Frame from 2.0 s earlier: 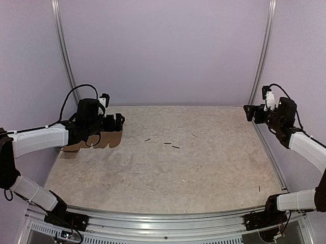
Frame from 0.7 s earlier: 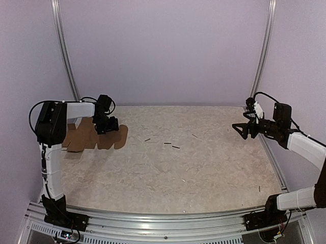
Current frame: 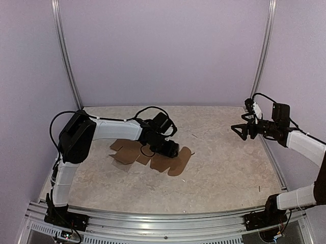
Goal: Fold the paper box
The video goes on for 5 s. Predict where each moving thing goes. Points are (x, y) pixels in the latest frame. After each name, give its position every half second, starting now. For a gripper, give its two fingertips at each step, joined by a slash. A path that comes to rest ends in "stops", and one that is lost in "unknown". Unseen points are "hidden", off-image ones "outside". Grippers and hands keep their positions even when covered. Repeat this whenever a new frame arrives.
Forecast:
brown cardboard box blank: (149, 153) (174, 176) (174, 176) (174, 176) (175, 176) (179, 175) (181, 174) (186, 163) (184, 159) (182, 157) (182, 152)
thin cardboard scrap: (192, 155) (217, 206) stops
robot's left gripper: (165, 152)/(177, 156) (181, 175)/(186, 188) (135, 121)/(148, 120) (133, 151)/(144, 147) (130, 162)/(141, 156) (141, 159)/(147, 155) (147, 158)/(148, 158) (154, 138)/(154, 138) (155, 136)/(155, 137) (155, 135)/(155, 135) (144, 136)/(152, 142)
robot's right gripper: (232, 127)/(243, 116) (232, 126)/(242, 116) (227, 124)/(235, 116) (191, 137)/(196, 132) (185, 142)/(190, 137) (186, 139)/(191, 133) (189, 136)/(194, 129) (186, 127)/(190, 117) (190, 132)/(191, 128) (191, 129)/(191, 128) (192, 126)/(192, 126)

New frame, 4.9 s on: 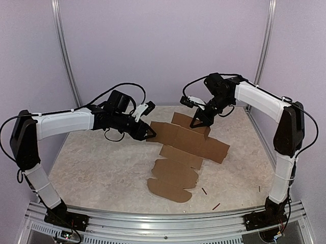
brown cardboard box blank: (182, 152) (182, 150) (182, 147) (182, 144) (182, 144) (181, 143) (181, 144) (182, 145) (181, 152) (176, 159) (172, 166)
robot's left gripper: (150, 131)/(155, 135) (142, 142)/(150, 145) (150, 140)/(158, 142) (159, 137)/(163, 138) (158, 136)/(165, 137) (160, 139)/(164, 140) (165, 141)/(168, 143) (161, 137)/(163, 137) (161, 141)/(161, 141) (158, 150)/(158, 150) (157, 154)/(157, 154)
robot's right gripper: (192, 126)/(192, 126) (194, 121)/(194, 121) (194, 121)/(194, 120) (195, 119)/(195, 119) (195, 119)/(195, 119) (196, 118)/(196, 118) (196, 121)/(196, 121) (196, 120)/(196, 120) (199, 116)/(203, 113) (189, 140)/(191, 137) (179, 161)/(180, 160)

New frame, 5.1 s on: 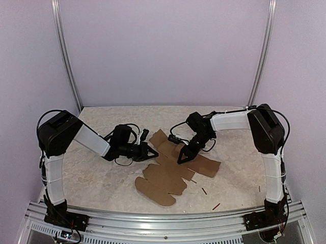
robot's left gripper: (157, 155)/(158, 154) (156, 159)/(158, 158) (164, 154)/(166, 153) (166, 160)/(169, 159) (149, 157)/(158, 155) (154, 160)/(162, 158) (161, 161)/(168, 158) (165, 165)/(170, 163) (167, 169)/(172, 167) stops
robot's right gripper: (179, 162)/(180, 162) (178, 163)/(178, 163) (177, 164)/(178, 163) (176, 164)/(177, 163) (176, 164)/(177, 163) (177, 164)/(177, 163) (177, 163)/(177, 163) (176, 163)/(177, 163) (177, 163)/(177, 162) (187, 154)/(188, 153) (187, 159)/(188, 159)

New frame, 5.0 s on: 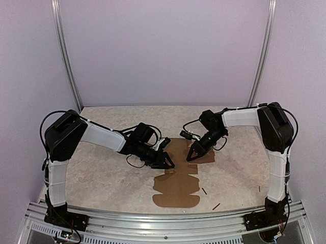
brown cardboard box blank: (176, 169) (176, 169) (176, 168) (176, 163) (176, 163) stops
robot's right gripper: (188, 160)/(189, 160) (195, 167)/(196, 167) (187, 159)/(188, 158) (184, 152)/(184, 152) (183, 152)/(184, 152) (183, 153)/(184, 152) (190, 156)/(194, 154) (192, 157)/(197, 155) (189, 158)/(194, 156) (184, 158)/(189, 157) (191, 155)/(199, 151)

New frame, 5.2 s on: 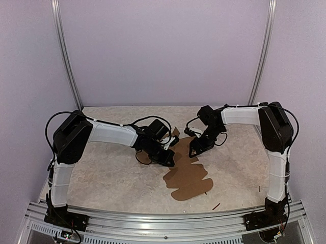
brown cardboard box blank: (179, 162) (180, 162) (180, 162) (180, 161) (181, 161) (181, 161) (180, 161) (178, 162) (178, 161) (177, 155) (173, 149)
robot's left gripper: (173, 165)/(173, 166) (174, 165)/(174, 165) (174, 165)/(174, 165) (174, 165)/(174, 165) (175, 165)/(175, 165) (175, 165)/(176, 165) (173, 165)/(173, 165) (172, 165)/(172, 165) (172, 165)/(172, 165) (159, 142)/(166, 145) (144, 118)/(153, 124)
robot's right gripper: (190, 156)/(199, 153) (186, 155)/(194, 152) (182, 155)/(189, 154) (203, 140)/(211, 137) (200, 143)/(208, 141) (202, 139)/(211, 137) (201, 137)/(204, 137) (200, 138)/(205, 138) (197, 142)/(200, 142) (201, 129)/(201, 129) (196, 127)/(196, 127)

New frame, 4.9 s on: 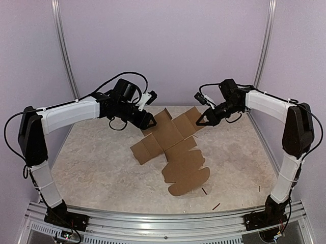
brown cardboard box blank: (173, 148) (172, 152) (172, 153) (172, 154) (173, 155) (174, 154) (175, 151) (176, 148) (176, 148) (175, 154) (174, 160)
robot's left gripper: (147, 119)/(155, 124) (147, 123)/(153, 128) (148, 127)/(152, 129) (146, 120)/(151, 123) (152, 129)/(152, 129) (153, 130)/(153, 130) (151, 127)/(151, 126) (152, 124)/(152, 124) (152, 124)/(152, 124) (152, 134)/(152, 134) (151, 138)/(151, 138)
robot's right gripper: (197, 124)/(197, 124) (195, 128)/(196, 128) (196, 128)/(196, 128) (195, 129)/(195, 129) (195, 130)/(195, 129) (201, 139)/(204, 135) (200, 144)/(204, 139) (192, 143)/(194, 142) (191, 141)/(191, 141) (186, 151)/(187, 149) (182, 156)/(185, 152)

